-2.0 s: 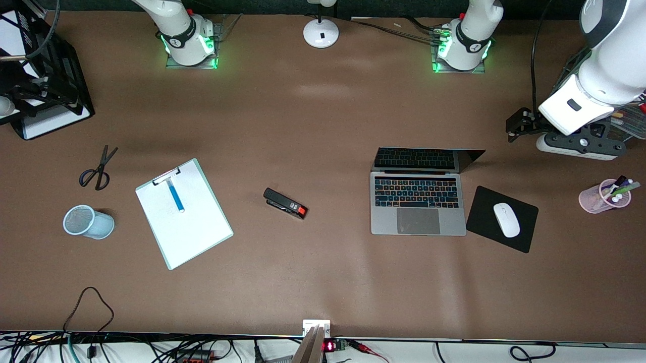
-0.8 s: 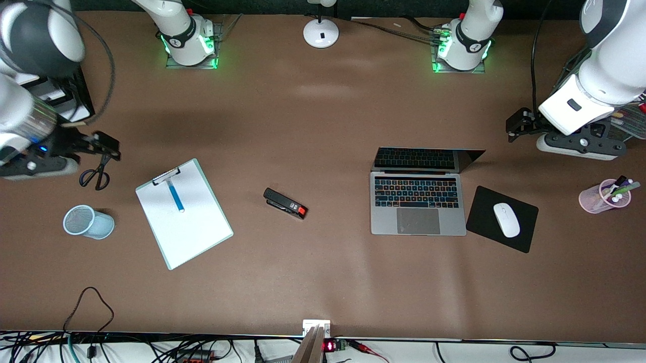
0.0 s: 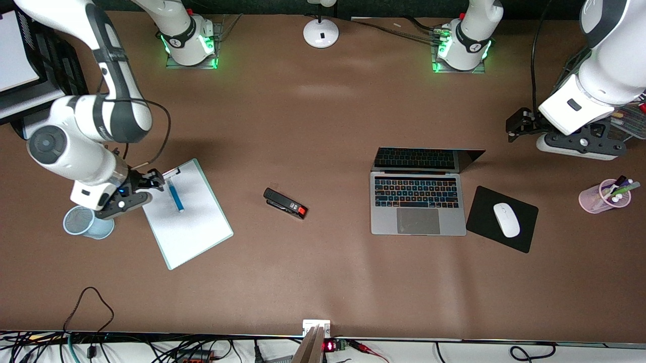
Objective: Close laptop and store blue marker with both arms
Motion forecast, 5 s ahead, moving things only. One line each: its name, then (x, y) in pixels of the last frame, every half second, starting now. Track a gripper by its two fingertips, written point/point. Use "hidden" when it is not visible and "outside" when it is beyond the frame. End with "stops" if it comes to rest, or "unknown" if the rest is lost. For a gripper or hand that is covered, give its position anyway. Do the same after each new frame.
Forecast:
blue marker: (175, 195) (175, 195) (175, 195) (174, 196) (173, 197) (173, 199) (149, 199) (104, 208) (71, 213) stops
robot's left gripper: (510, 139)/(551, 144) (504, 135)/(544, 141) (495, 137)/(535, 145) (494, 142)/(522, 148) (499, 137)/(500, 137) (462, 117)/(462, 117) (452, 115)/(453, 116) (434, 130)/(434, 130) (422, 151)/(422, 151) (424, 174)/(425, 174) (426, 203)/(427, 203)
robot's right gripper: (137, 198)/(160, 189) (158, 207)/(175, 198) (167, 210)/(180, 202) (174, 210)/(184, 204) (177, 211)/(184, 206) (177, 216)/(181, 213) (156, 216)/(161, 213) (113, 212)/(117, 207) (77, 218)/(81, 213) (77, 224)/(81, 219) (86, 223)/(89, 218)

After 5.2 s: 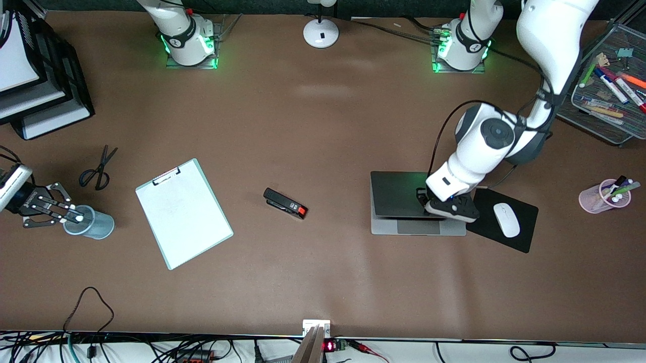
blue marker: (73, 216) (78, 215) (88, 224) stops
robot's left gripper: (425, 212)/(425, 212) (417, 221)/(418, 221) (416, 225)/(416, 225) (426, 224)/(426, 224) (460, 186)/(461, 186) (477, 152)/(493, 156) (496, 138)/(534, 147) (530, 130)/(571, 134) (519, 130)/(559, 134) (508, 126)/(549, 132) (509, 126)/(551, 132)
robot's right gripper: (80, 221)/(84, 216) (83, 218)/(86, 212) (67, 227)/(83, 202) (56, 224)/(76, 199) (49, 212)/(74, 192) (60, 188)/(93, 177) (63, 156)/(99, 153) (60, 132)/(99, 133) (58, 114)/(97, 115) stops

